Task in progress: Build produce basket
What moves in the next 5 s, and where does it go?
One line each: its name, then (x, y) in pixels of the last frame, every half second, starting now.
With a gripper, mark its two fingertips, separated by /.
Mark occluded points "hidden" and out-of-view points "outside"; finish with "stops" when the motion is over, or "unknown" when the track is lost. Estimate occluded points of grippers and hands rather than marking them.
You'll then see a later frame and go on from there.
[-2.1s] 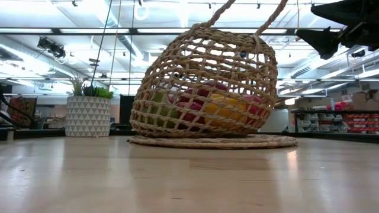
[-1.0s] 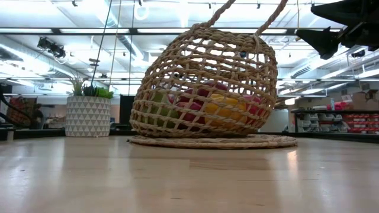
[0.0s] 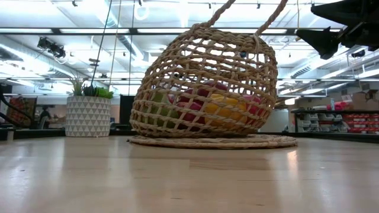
purple grape bunch: hidden hidden hidden hidden hidden (189, 1) (197, 18) (208, 45) (210, 67) (209, 75) (213, 77)
robot's left gripper: outside outside outside outside outside outside (203, 21)/(206, 20) (211, 44)/(213, 43) (207, 64)/(209, 64) (203, 65)/(208, 65) (191, 35)/(197, 31)

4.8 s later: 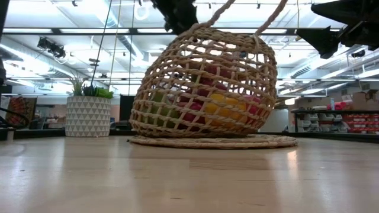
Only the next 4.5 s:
purple grape bunch: (211, 75) (217, 80) (223, 85) (230, 90) stops
robot's left gripper: (196, 41)/(202, 38) (182, 4)/outside (145, 9)/(145, 1) (116, 52)/(114, 44) (107, 58)/(101, 52) (97, 73)/(90, 65) stops

